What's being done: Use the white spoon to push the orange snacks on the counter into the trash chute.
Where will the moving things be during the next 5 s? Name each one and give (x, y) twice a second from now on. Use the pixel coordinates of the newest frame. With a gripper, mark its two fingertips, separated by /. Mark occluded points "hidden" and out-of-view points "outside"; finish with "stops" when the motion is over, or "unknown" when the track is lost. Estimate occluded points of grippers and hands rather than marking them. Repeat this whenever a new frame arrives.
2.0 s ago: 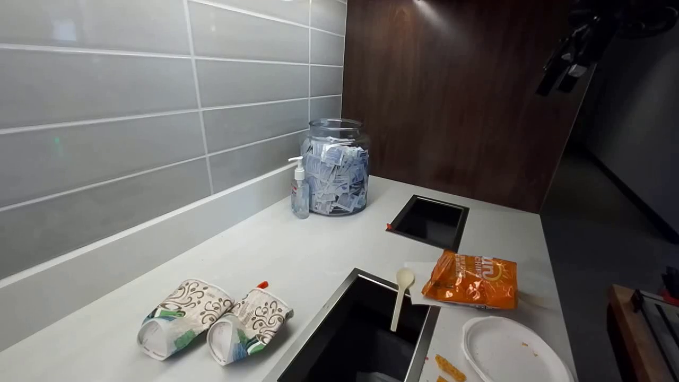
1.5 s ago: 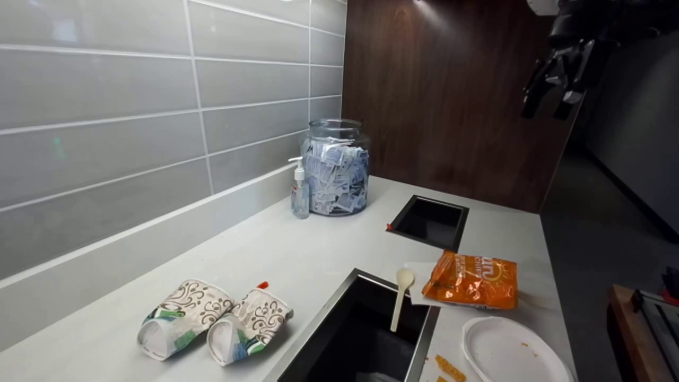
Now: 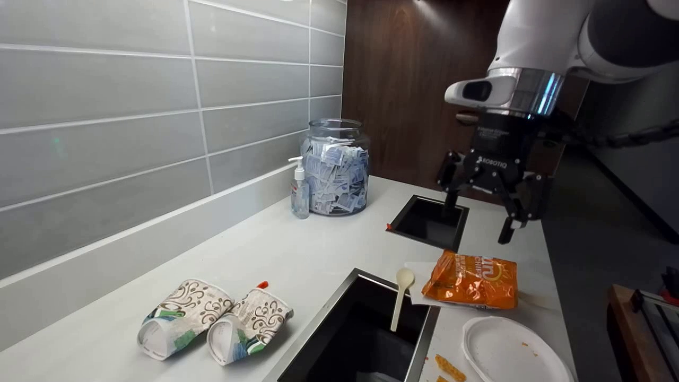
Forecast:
gripper: (449, 217)/(501, 241) (419, 264)/(472, 294) (409, 293)/(463, 321) (405, 296)/(459, 324) (397, 297)/(448, 324) (388, 293)/(435, 319) (382, 294)/(427, 318) (378, 294)/(420, 318) (379, 301)/(409, 318) (387, 307)/(396, 313) (388, 304)/(394, 308)

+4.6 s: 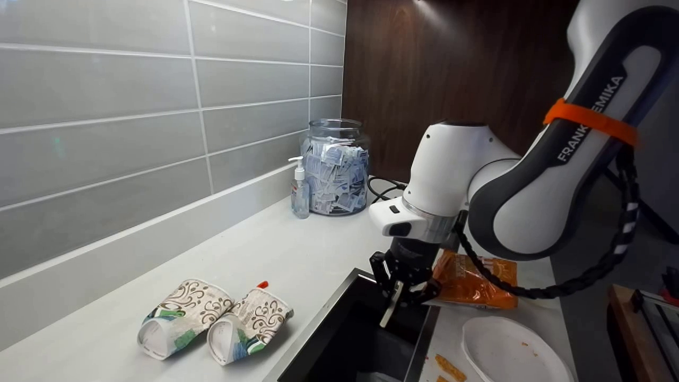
white plastic spoon: (397, 294) (395, 290) (392, 288) (385, 290) (376, 302) (376, 323) (383, 348) hidden hidden hidden hidden
gripper: (388, 308)/(394, 311) (388, 304)/(393, 307) (382, 299)/(388, 303) (368, 302)/(374, 306) (355, 309)/(360, 315) (353, 314)/(358, 320) outside outside outside outside outside

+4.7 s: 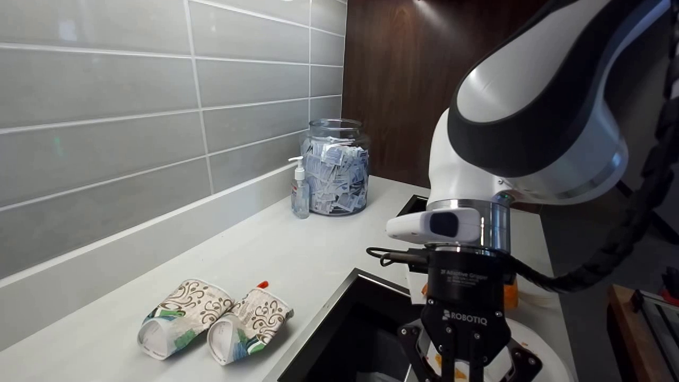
white plastic spoon: hidden hidden (478, 379) hidden hidden hidden hidden hidden (476, 380) (461, 379) (446, 378)
orange snack chip: (450, 368) (450, 368) (450, 368) (450, 368) (450, 368) (450, 368) (450, 368) (449, 368) (443, 369) (429, 369) (421, 368)

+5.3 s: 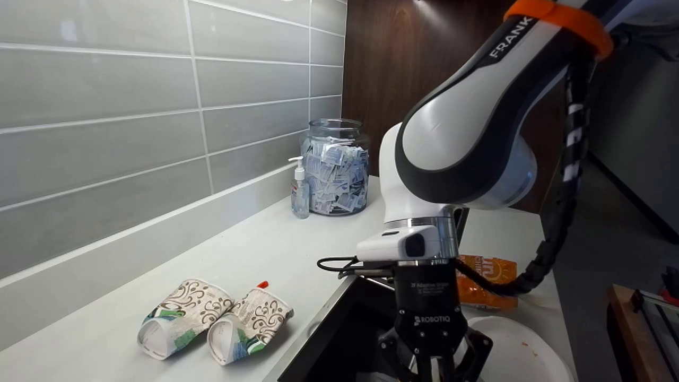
white plastic spoon: (436, 377) hidden hidden hidden hidden (411, 379) (427, 376) (461, 373) (468, 365) (469, 368) (466, 371)

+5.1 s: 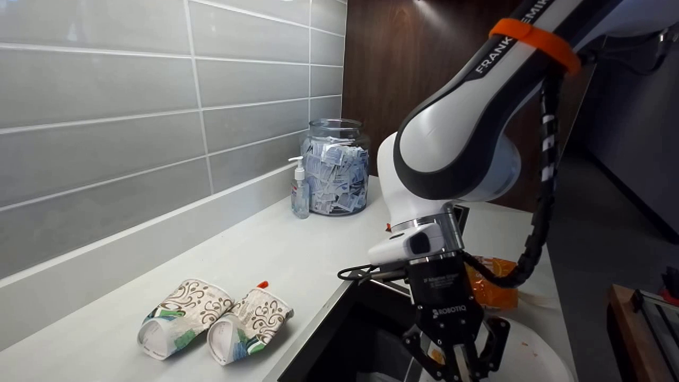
white plastic spoon: (465, 371) (457, 371) (452, 372) (458, 374) (464, 377) (468, 378) (466, 378) (460, 377) (452, 375) (445, 373) (442, 374)
orange snack chip: (438, 360) (436, 361) (434, 362) (434, 363) (434, 364) (434, 364) (433, 364) (430, 364) (423, 362) hidden hidden

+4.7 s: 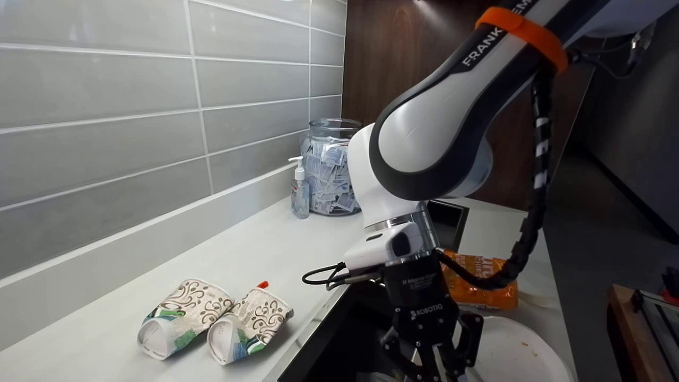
white plastic spoon: (442, 372) (442, 374) (418, 377) (391, 369) (369, 354) (366, 316) (363, 278) (362, 248) (368, 251) (373, 253) (377, 256)
gripper: outside outside outside outside (363, 377)/(374, 380) (323, 301)/(329, 305) (327, 256)/(330, 261) (344, 249)/(345, 253) (351, 250)/(351, 254) (356, 253)/(356, 256) (359, 255)/(358, 258)

